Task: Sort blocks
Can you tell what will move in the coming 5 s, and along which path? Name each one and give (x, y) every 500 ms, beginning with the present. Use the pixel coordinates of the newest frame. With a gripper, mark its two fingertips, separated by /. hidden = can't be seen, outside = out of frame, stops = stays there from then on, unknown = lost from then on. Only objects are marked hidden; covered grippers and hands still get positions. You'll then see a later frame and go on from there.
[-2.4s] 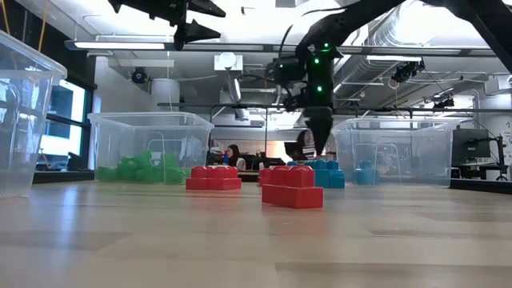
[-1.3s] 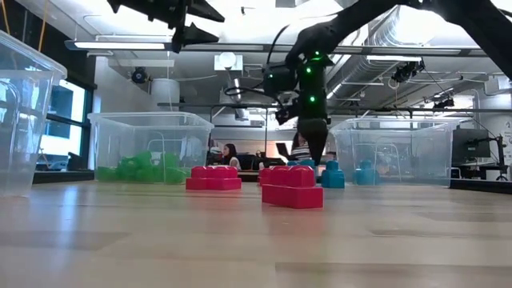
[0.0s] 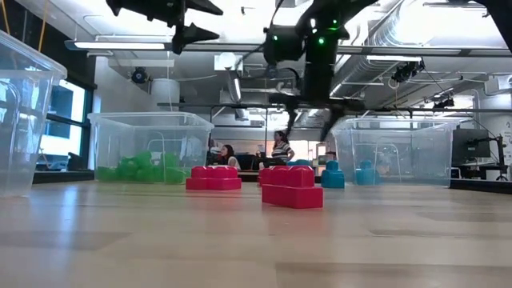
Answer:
long blue block: (303, 173) (303, 173) (305, 172) (313, 156) (326, 81) (372, 115) (406, 178) stops
robot's left gripper: (220, 36)/(223, 15) (214, 40)/(218, 20) (213, 41)/(217, 22) (213, 41)/(217, 21) (213, 41)/(217, 22) (212, 44)/(217, 24) (211, 46)/(216, 27) (209, 51)/(214, 32) stops
robot's right gripper: (297, 141)/(319, 143) (296, 161)/(318, 163) (304, 172)/(317, 172) (314, 158)/(315, 158) (342, 77)/(342, 77) (380, 111)/(383, 110) (368, 104)/(377, 101) (322, 95)/(332, 96) (338, 132)/(350, 133) (339, 165)/(357, 168) (332, 165)/(355, 169)

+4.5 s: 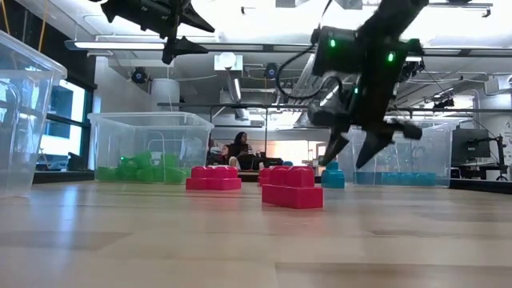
robot's right gripper: (339, 165)/(357, 168) (332, 165)/(355, 169) (330, 178)/(352, 182) (337, 187)/(338, 187) (320, 144)/(322, 144) (326, 143)/(343, 149) (338, 158)/(359, 164) (336, 160)/(355, 167) (326, 144)/(346, 149) (323, 143)/(324, 143) (317, 148)/(317, 148)

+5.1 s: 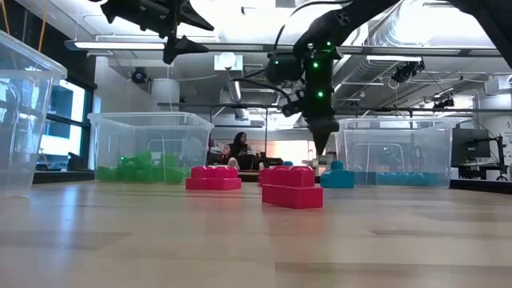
blue block: (338, 175) (339, 175) (341, 175) (344, 176) (347, 176) (347, 176) (347, 176) (347, 176) (347, 176) (339, 175) (350, 151)
robot's left gripper: (210, 50)/(214, 30) (210, 50)/(214, 30) (209, 50)/(214, 31) (207, 55)/(212, 35) (206, 56)/(211, 36) (207, 52)/(210, 33) (210, 45)/(212, 24) (210, 44)/(212, 23) (210, 44)/(212, 23) (210, 44)/(211, 22) (211, 30)/(210, 6)
robot's right gripper: (319, 147)/(319, 147) (325, 158)/(325, 158) (330, 168)/(330, 168) (324, 171)/(324, 171) (317, 124)/(317, 124) (293, 120)/(303, 123) (322, 145)/(350, 147) (336, 169)/(363, 166) (337, 187)/(362, 185) (348, 181)/(349, 180) (329, 90)/(330, 90)

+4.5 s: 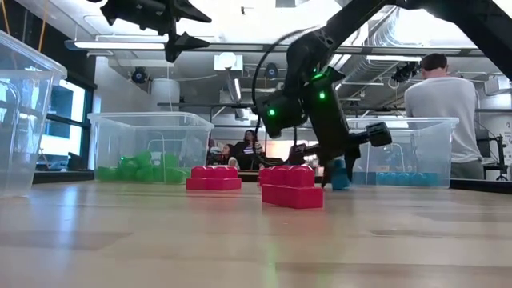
blue block: (339, 175) (350, 151) (360, 126) (364, 125) (359, 158) (357, 171) stops
blue block: (363, 178) (363, 178) (363, 178) (364, 178) (367, 178) (368, 178) (380, 179) stops
robot's left gripper: (210, 44)/(211, 22) (211, 30)/(210, 6) (214, 29)/(214, 4) (216, 32)/(218, 7) (221, 44)/(225, 22) stops
robot's right gripper: (348, 181)/(349, 180) (329, 90)/(330, 90) (364, 101)/(365, 101) (365, 109)/(377, 106) (304, 75)/(316, 81) (286, 143)/(287, 143) (293, 158)/(293, 158) (282, 153)/(282, 153) (284, 153)/(284, 153) (295, 157)/(295, 157) (286, 157)/(286, 157)

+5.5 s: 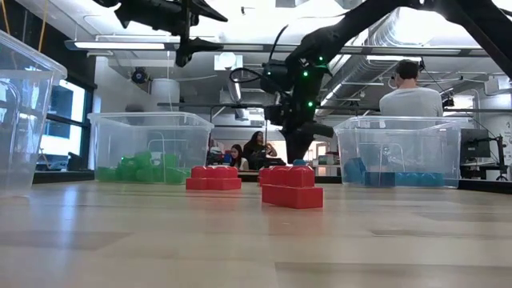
rounded blue block: (299, 174) (323, 177) (364, 178) (364, 178) (364, 178) (364, 178) (364, 178) (366, 165) (374, 106) (388, 97) (382, 127)
robot's left gripper: (224, 46)/(228, 21) (224, 46)/(228, 22) (224, 47)/(227, 24) (224, 47)/(227, 23) (224, 43)/(225, 20) (224, 43)/(225, 19) (224, 43)/(225, 19) (225, 39)/(225, 14) (227, 33)/(226, 8) (228, 30)/(227, 5) (233, 21)/outside
robot's right gripper: (290, 164)/(290, 164) (308, 167)/(308, 167) (337, 145)/(337, 145) (364, 89)/(364, 89) (393, 104)/(393, 104) (356, 137)/(381, 141) (361, 171)/(392, 170) (369, 194)/(380, 193) (375, 96)/(376, 96) (396, 104)/(397, 104) (389, 113)/(405, 113)

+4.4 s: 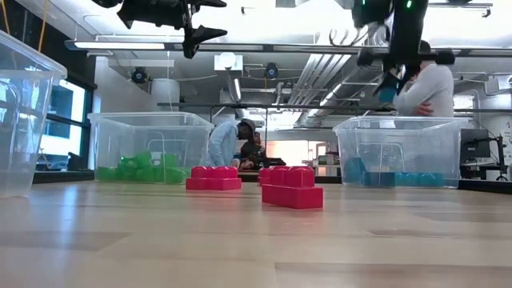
rounded blue block: (390, 90) (383, 121) (377, 152) (374, 170) stops
robot's left gripper: (227, 31)/(227, 6) (231, 22)/outside (240, 8)/outside outside outside outside outside outside outside outside outside
robot's right gripper: (396, 95)/(396, 95) (392, 113)/(404, 113) (343, 79)/(357, 89) (355, 17)/(373, 48) outside/(433, 38) outside outside outside outside outside outside

